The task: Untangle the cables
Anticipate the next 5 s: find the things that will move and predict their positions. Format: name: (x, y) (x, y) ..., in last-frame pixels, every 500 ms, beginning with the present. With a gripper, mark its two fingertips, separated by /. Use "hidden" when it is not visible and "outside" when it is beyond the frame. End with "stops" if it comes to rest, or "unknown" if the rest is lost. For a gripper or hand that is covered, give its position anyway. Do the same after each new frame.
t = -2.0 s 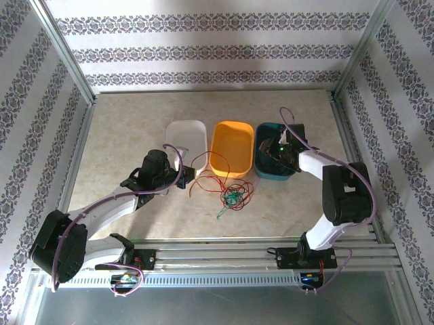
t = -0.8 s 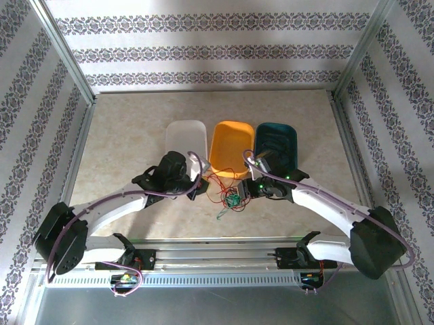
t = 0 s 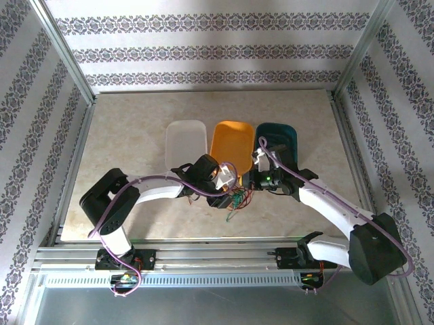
black cable: (237, 193) (241, 190) (254, 177) (273, 176) (283, 177) (271, 168) (258, 159) (257, 148) (266, 163) (262, 177) (265, 160)
red cable: (212, 190) (212, 192) (209, 190) (204, 190) (201, 191) (204, 192) (207, 193) stops
red cable: (237, 190) (239, 188) (245, 190) (252, 188) (255, 189) (254, 188) (254, 188) (254, 186) (255, 187) stops
red cable: (239, 196) (241, 195) (247, 196) (256, 195) (258, 195) (257, 195) stops
green cable: (235, 202) (235, 198) (235, 189) (222, 189) (215, 189) (221, 190) (228, 191) (232, 192) stops
green cable: (236, 198) (237, 193) (238, 185) (222, 183) (213, 183) (219, 183) (225, 184) (229, 184) stops
robot's left gripper: (226, 194)/(231, 202) (227, 199)/(227, 199) (220, 194)/(220, 195) (209, 193)/(210, 193) (204, 195)/(204, 196) (214, 184)/(222, 193) (226, 174)/(233, 184) (228, 177)/(235, 186) (230, 180)/(237, 189) stops
robot's right gripper: (240, 182)/(240, 182) (252, 172)/(252, 172) (279, 160)/(279, 160) (301, 162)/(301, 162) (302, 162)/(302, 162) (280, 145)/(280, 145) (259, 140)/(259, 140) (272, 120)/(272, 120) (284, 142)/(284, 142) (279, 156)/(279, 156) (280, 137)/(280, 137)

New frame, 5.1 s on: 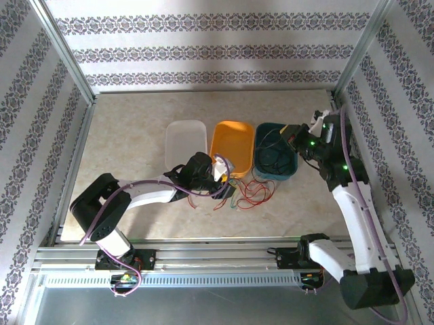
black cable: (266, 156) (277, 140) (280, 138) (279, 141) (273, 149) stops
red cable: (209, 193) (209, 193) (209, 193) (209, 193) (209, 193) (209, 193) (209, 193) (211, 185) (216, 165) (220, 146) (224, 137)
robot's left gripper: (228, 179)/(235, 188) (224, 178)/(232, 187) (223, 179)/(230, 188) (221, 179)/(229, 188) (221, 179)/(229, 188) (220, 177)/(228, 187) (218, 176)/(225, 184) (208, 194)/(217, 205) (213, 199)/(213, 200) (217, 158)/(218, 159) (224, 113)/(224, 113)
robot's right gripper: (282, 131)/(282, 131) (297, 113)/(297, 113) (312, 114)/(312, 114) (299, 116)/(299, 116) (287, 141)/(287, 141) (291, 134)/(301, 145) (278, 149)/(291, 156) (276, 153)/(289, 160) (277, 152)/(291, 159) (289, 151)/(301, 161) (289, 152)/(301, 162)

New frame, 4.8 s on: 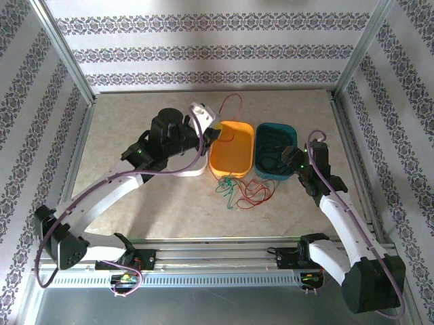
red cable: (223, 134) (226, 143) (228, 151) (230, 156) stops
robot's left gripper: (221, 126)/(221, 126) (229, 120)/(229, 121) (224, 149)/(224, 149) (223, 143)/(233, 149) (240, 170)/(247, 181) (240, 178)/(246, 188) (237, 181)/(243, 191) (236, 180)/(242, 191) (235, 180)/(241, 191) stops
robot's right gripper: (289, 152)/(301, 162) (288, 154)/(300, 164) (284, 156)/(296, 165) (269, 167)/(282, 174) (264, 186)/(275, 191) (271, 186)/(283, 192) (270, 185)/(281, 189) (275, 189)/(275, 189) (273, 180)/(279, 182) (254, 183)/(263, 184) (259, 182)/(259, 182)

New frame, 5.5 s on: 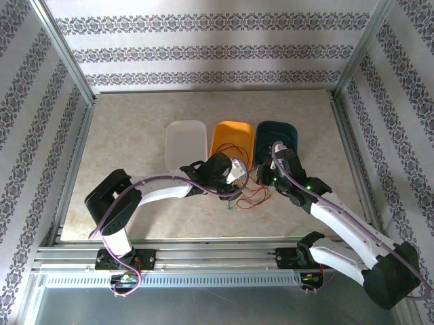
red cable: (254, 180) (248, 161) (243, 146) (239, 148) (235, 149) stops
red cable: (254, 195) (254, 195) (254, 195) (254, 195) (254, 195) (254, 195) (254, 195) (253, 192) (252, 180) (251, 167) (248, 156)
robot's left gripper: (232, 180)/(239, 191) (227, 180)/(234, 191) (200, 162)/(212, 169) (197, 163)/(209, 169) (197, 163)/(209, 169) (204, 167)/(215, 173) (217, 174)/(226, 182) stops
robot's right gripper: (259, 169)/(259, 169) (270, 131)/(270, 131) (256, 127)/(256, 127) (238, 131)/(238, 131) (227, 139)/(229, 139) (239, 136)/(251, 138) (257, 183)/(269, 185) (256, 191)/(268, 192) (259, 191)/(261, 191) (263, 181)/(263, 181) (256, 139)/(257, 139)

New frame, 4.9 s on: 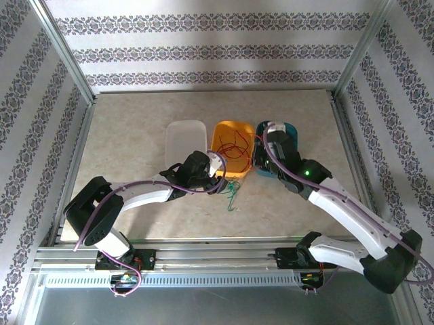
red cable: (250, 156) (243, 155) (236, 153) (229, 151) (229, 153) stops
robot's left gripper: (216, 172)/(226, 181) (206, 171)/(217, 179) (206, 169)/(217, 177) (184, 156)/(198, 159) (177, 154)/(191, 155) (177, 154)/(191, 156) (178, 155)/(194, 157) (179, 157)/(196, 160) (207, 174)/(219, 183) (217, 186)/(225, 194) (220, 193)/(221, 194)
robot's right gripper: (258, 146)/(258, 146) (244, 137)/(244, 137) (238, 136)/(249, 138) (237, 147)/(248, 147) (223, 144)/(233, 144) (228, 151)/(237, 152) (228, 159)/(237, 160) (229, 152)/(238, 153) (238, 152)/(248, 153) (246, 158)/(256, 159) (235, 180)/(246, 178)

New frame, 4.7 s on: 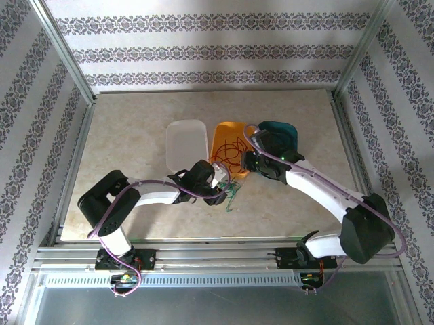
green cable: (231, 194) (232, 198) (232, 200) (234, 192) (260, 178) (243, 162) (202, 146) (188, 141) (187, 151) stops
green cable: (229, 187) (229, 188) (228, 189) (225, 186) (219, 187) (216, 189) stops
robot's left gripper: (217, 188)/(224, 195) (221, 193)/(221, 194) (219, 194)/(219, 194) (214, 193)/(214, 193) (203, 194)/(204, 194) (201, 194)/(204, 195) (155, 168)/(169, 165) (119, 171)/(135, 164) (128, 169)/(146, 165) (178, 174)/(192, 180) (199, 191)/(207, 197)
robot's right gripper: (245, 160)/(255, 161) (233, 186)/(243, 184) (237, 196)/(244, 195) (248, 191)/(248, 191) (283, 181)/(283, 181) (278, 169)/(278, 169) (220, 142)/(220, 142) (208, 135)/(208, 135) (196, 139)/(206, 135) (214, 155)/(224, 152) (220, 187)/(229, 184)

